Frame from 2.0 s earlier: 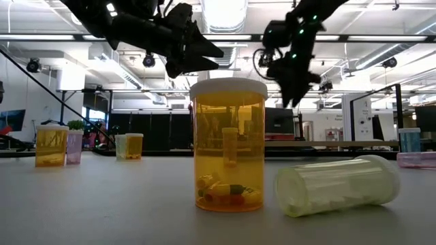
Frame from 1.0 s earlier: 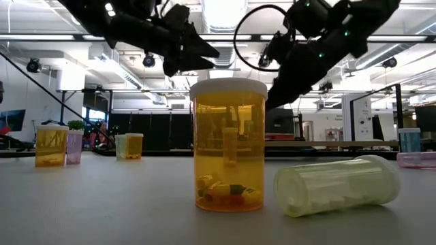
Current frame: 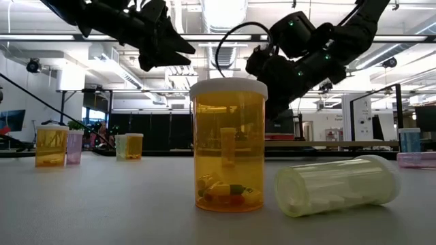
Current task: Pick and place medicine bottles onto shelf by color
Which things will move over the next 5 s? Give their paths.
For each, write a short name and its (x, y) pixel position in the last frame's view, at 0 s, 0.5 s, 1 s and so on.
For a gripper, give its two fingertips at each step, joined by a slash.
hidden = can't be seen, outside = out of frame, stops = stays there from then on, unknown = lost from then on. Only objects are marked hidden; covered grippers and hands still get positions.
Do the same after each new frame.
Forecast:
small pink pill bottle: (230, 147) (230, 147) (230, 147) (240, 137) (279, 95) (280, 108) (275, 130) stops
robot's left gripper: (190, 62)/(194, 52) (189, 64)/(193, 54) (186, 70)/(190, 61) stops
robot's right gripper: (230, 115)/(230, 122) (220, 124)/(219, 130) (216, 129)/(216, 133) (226, 121)/(225, 124) (270, 86)/(273, 87) (273, 113)/(278, 113) (268, 127)/(273, 128) (269, 126)/(275, 127) (269, 126)/(275, 127) (268, 126)/(276, 127) (271, 121)/(281, 121)

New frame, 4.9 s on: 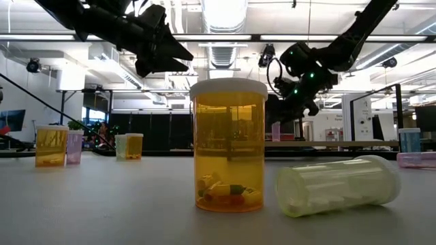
orange pill bottle with white cap: (52, 146) (52, 146) (52, 146) (52, 146) (55, 145) (38, 149) (42, 152) (44, 152) (38, 152) stops
robot's left gripper: (187, 68)/(192, 58) (184, 76)/(189, 63) (117, 118)/(130, 108) (55, 119)/(70, 118) (49, 127)/(64, 128) (47, 133)/(62, 135) (56, 129)/(67, 130) (89, 111)/(99, 112) (138, 105)/(147, 104) (135, 117)/(145, 119) (128, 129)/(143, 132)
robot's right gripper: (269, 124)/(279, 124) (283, 98)/(293, 99) (293, 82)/(303, 84) (292, 84)/(302, 87) (291, 90)/(301, 92) stops

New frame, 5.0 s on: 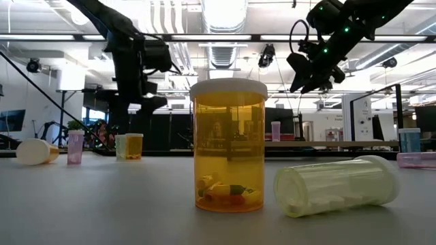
orange pill bottle with white cap: (37, 152) (37, 152) (37, 152) (37, 152) (37, 152) (37, 152) (35, 152) (33, 152) (33, 149) (42, 136) (86, 118)
robot's left gripper: (128, 129)/(143, 132) (127, 135)/(143, 139) (132, 133)/(147, 137) (140, 131)/(151, 135) (140, 123)/(152, 124) (66, 106)/(88, 107) (21, 130)/(51, 137) (22, 141)/(50, 151) (18, 148)/(44, 161) (29, 150)/(45, 157) (70, 113)/(84, 118)

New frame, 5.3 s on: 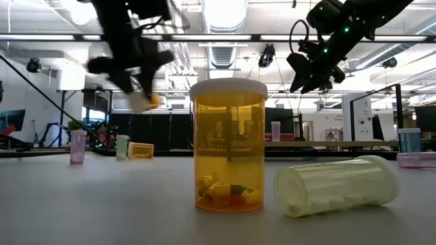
orange pill bottle with white cap: (144, 101) (187, 129) (190, 146) (194, 152) (197, 152) (198, 152) (199, 152) (202, 152) (202, 152) (206, 150) (224, 136)
robot's left gripper: (140, 103)/(151, 102) (182, 133)/(193, 130) (186, 156)/(197, 154) (187, 155)/(203, 151) (201, 122)/(202, 127) (214, 118)/(189, 132) (214, 131)/(185, 144) (216, 141)/(188, 153) (220, 154)/(191, 166) (220, 155)/(192, 167) (220, 155)/(205, 162)

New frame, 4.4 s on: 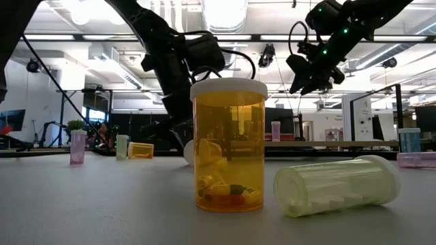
orange pill bottle with white cap: (202, 152) (220, 139) (243, 111) (260, 76) (260, 81) (263, 109) (262, 132) (259, 144) stops
robot's left gripper: (220, 155)/(191, 168) (217, 157)/(201, 165) (249, 113)/(245, 119) (258, 80)/(265, 76) (256, 93)/(267, 89) (262, 122)/(275, 120) (261, 137)/(273, 135) (258, 148)/(270, 146) (254, 156)/(267, 155) (242, 148)/(263, 144) (201, 93)/(213, 94)

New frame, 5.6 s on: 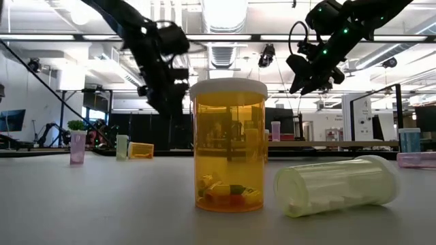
orange pill bottle with white cap: (141, 150) (141, 150) (141, 150) (143, 151) (156, 149) (166, 147) (177, 146) (180, 145) (169, 150) (168, 154) (176, 154)
robot's left gripper: (169, 120)/(180, 122) (151, 135)/(159, 140) (139, 144)/(147, 149) (137, 149)/(142, 153) (151, 148)/(158, 148) (156, 148)/(160, 150) (189, 144)/(185, 145) (191, 145)/(171, 149) (175, 156)/(154, 160) (184, 148)/(151, 154) (202, 115)/(189, 112)

